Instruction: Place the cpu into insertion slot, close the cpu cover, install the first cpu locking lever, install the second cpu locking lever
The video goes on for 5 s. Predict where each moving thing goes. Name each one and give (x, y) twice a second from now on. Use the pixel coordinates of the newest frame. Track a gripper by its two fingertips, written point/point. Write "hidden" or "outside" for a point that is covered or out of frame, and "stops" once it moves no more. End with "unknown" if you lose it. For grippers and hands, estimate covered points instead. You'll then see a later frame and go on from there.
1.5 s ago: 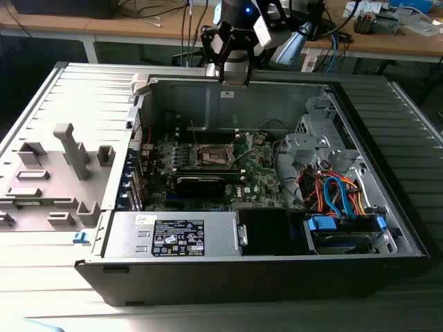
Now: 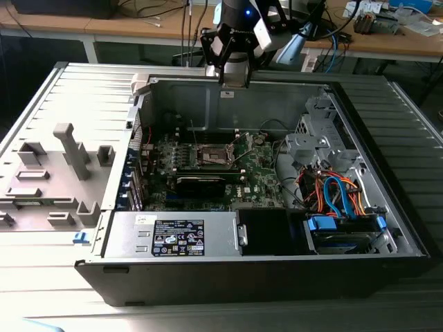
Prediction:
silver square CPU: (235, 81) (234, 82) (234, 83) (232, 85) (232, 86) (232, 87) stops
gripper: (245, 84)/(222, 83) (245, 85)/(222, 84) (245, 86)/(222, 85) (244, 88)/(222, 86) (242, 90)/(220, 89) (242, 91)/(220, 90) stops

